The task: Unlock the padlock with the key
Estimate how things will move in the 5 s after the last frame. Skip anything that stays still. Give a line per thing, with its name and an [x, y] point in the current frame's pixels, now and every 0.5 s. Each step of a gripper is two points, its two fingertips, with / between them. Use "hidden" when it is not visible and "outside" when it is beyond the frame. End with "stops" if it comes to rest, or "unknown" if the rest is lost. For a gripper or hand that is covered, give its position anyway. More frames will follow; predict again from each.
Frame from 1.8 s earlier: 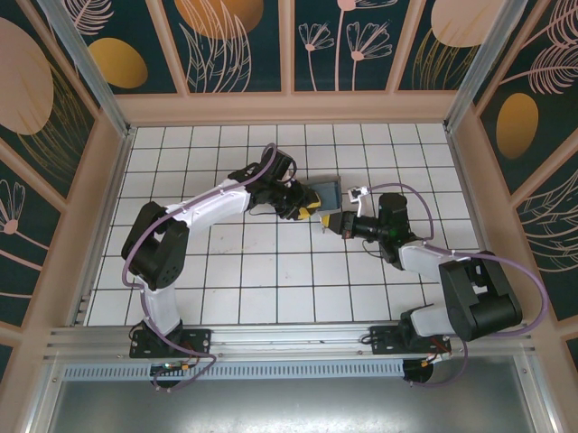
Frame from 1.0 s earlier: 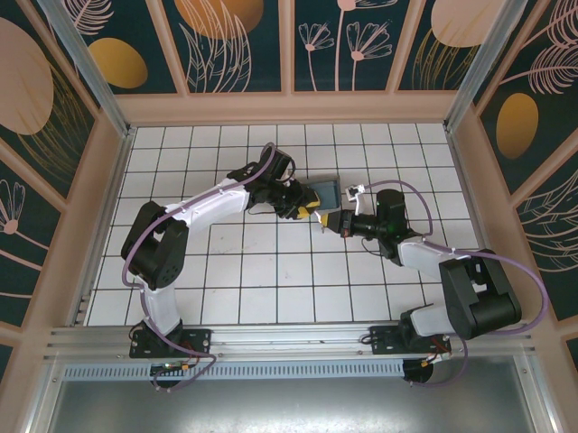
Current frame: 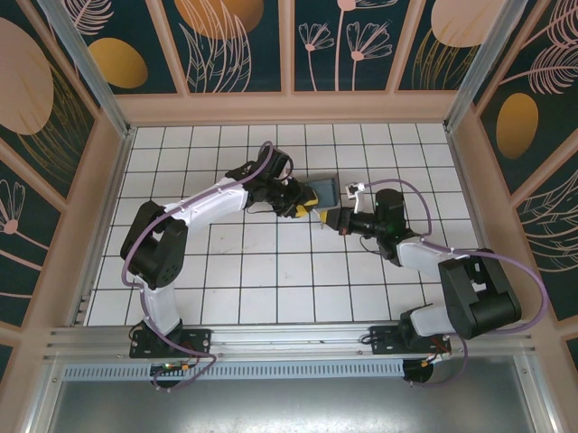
dark blue box with painted lid: [308, 195] [307, 194] [306, 193] [305, 192] [305, 192] [303, 191] [302, 189] [300, 189] [298, 190] [301, 185] [302, 182]
small black padlock: [308, 206] [307, 205] [306, 204] [305, 204] [305, 203] [304, 202] [303, 201] [302, 201] [301, 201] [301, 197] [301, 195]
small keys on a ring: [320, 218] [319, 217] [318, 216] [317, 215] [315, 212] [313, 211] [310, 209] stops
robot's left gripper: [310, 209]/[315, 204] [309, 208]/[314, 202] [310, 207]/[315, 201] [308, 207]/[313, 201] [308, 206]/[313, 201] [307, 205]/[312, 199] [305, 204]/[309, 197] [305, 203]/[309, 197] [302, 203]/[306, 197] stops
robot's right gripper: [321, 214]/[321, 214] [319, 212]/[319, 212] [322, 210]/[322, 210] [318, 209]/[319, 209] [315, 206]/[315, 206] [313, 202]/[315, 202] [321, 197]/[323, 197] [313, 204]/[313, 204] [309, 204]/[309, 204] [323, 210]/[329, 205] [310, 217]/[316, 210]

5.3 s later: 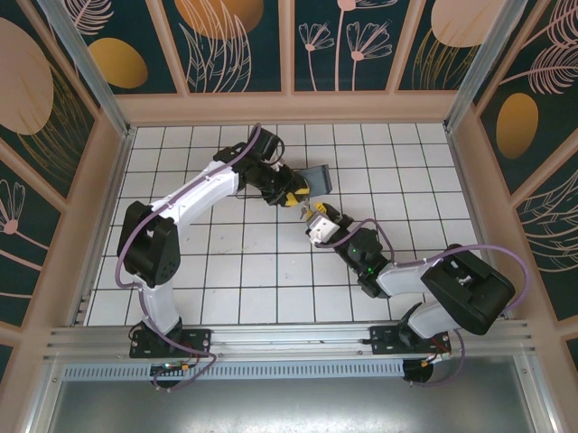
dark blue box with painted lid: [300, 183] [297, 184] [296, 183] [296, 183] [295, 184] [294, 184] [294, 184] [294, 184] [292, 185] stops
robot's left gripper: [299, 199]/[305, 193] [298, 199]/[304, 193] [297, 198]/[303, 192] [296, 199]/[302, 193] [297, 199]/[302, 193] [297, 199]/[302, 193] [297, 199]/[302, 193] [296, 199]/[302, 192] [297, 199]/[302, 192] [297, 200]/[302, 193] [288, 203]/[294, 197]
robot's right gripper: [310, 210]/[315, 204] [305, 208]/[309, 202] [305, 209]/[308, 203] [305, 208]/[308, 203] [304, 206]/[309, 199] [301, 205]/[306, 198] [302, 205]/[306, 198] [303, 202]/[305, 198] [304, 202]/[305, 200] [302, 208]/[307, 202] [306, 213]/[314, 208]

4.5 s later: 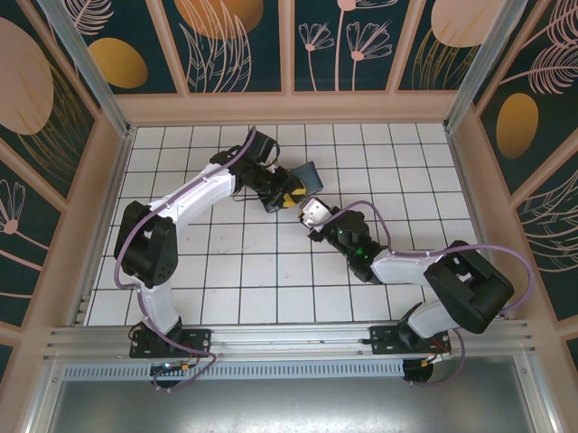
dark blue box with painted lid: [291, 187] [288, 185] [286, 184] [283, 182] [283, 186] [283, 191] [284, 192] [284, 196] [285, 204] [288, 200] [286, 196]
robot's left gripper: [297, 200]/[302, 194] [288, 203]/[294, 197] [289, 201]/[295, 195] [289, 199]/[295, 193] [287, 198]/[293, 192] [272, 188]/[286, 175] [235, 184]/[257, 181] [244, 182]/[264, 182] [257, 188]/[273, 187] [261, 209]/[271, 204] [265, 205]/[275, 200]
robot's right gripper: [302, 208]/[308, 202] [306, 213]/[313, 208] [290, 207]/[296, 207] [288, 196]/[291, 197] [288, 195]/[289, 195] [294, 200]/[295, 201] [296, 195]/[298, 195] [299, 194]/[302, 192] [305, 198]/[306, 195] [306, 194]/[307, 192] [300, 185]/[301, 183]

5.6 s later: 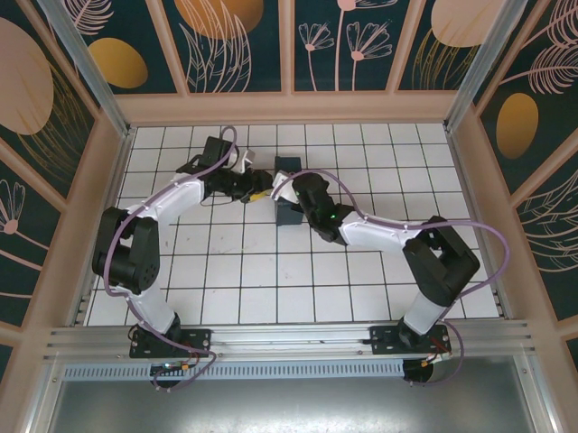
dark blue box with painted lid: [288, 191] [288, 191] [288, 191] [288, 191] [288, 191] [288, 191] [290, 194] [295, 198] [299, 201] [299, 201] [294, 200]
small black padlock: hidden hidden [303, 181] [302, 181] [301, 181] [300, 181] [296, 178] [302, 172] [346, 177] [365, 207] hidden
small keys on a ring: hidden hidden [310, 190] [309, 191] [308, 192] [306, 193] [304, 192] hidden hidden [362, 224] hidden
robot's left gripper: [265, 193]/[274, 187] [257, 162]/[266, 155] [270, 167]/[281, 161] [269, 176]/[280, 170] [270, 177]/[280, 170] [273, 182]/[282, 175] [275, 181]/[282, 176] [285, 187]/[292, 182] [283, 179]/[292, 173] [279, 180]/[289, 174] [280, 188]/[289, 182]
robot's right gripper: [301, 183]/[305, 176] [297, 191]/[301, 181] [317, 148]/[326, 143] [309, 172]/[317, 173] [302, 183]/[308, 184] [305, 185]/[306, 186] [300, 182]/[301, 183] [296, 169]/[298, 170] [351, 174]/[353, 175] [363, 216]/[371, 220] [344, 192]/[346, 193]

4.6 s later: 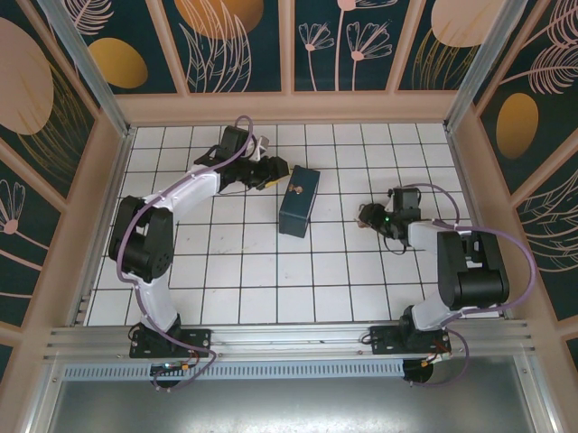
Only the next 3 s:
dark blue box with painted lid: [299, 201] [293, 199] [287, 197] stops
robot's left gripper: [279, 179]/[289, 173] [281, 192]/[289, 186] [285, 193]/[292, 186] [272, 186]/[282, 181] [270, 185]/[281, 179] [192, 187]/[221, 178] [151, 211]/[182, 203]
robot's right gripper: [363, 214]/[374, 221] [331, 198]/[332, 198] [302, 205]/[302, 205] [296, 206]/[300, 207] [310, 205]/[316, 207] [354, 182]/[381, 189] [391, 201]/[420, 207]

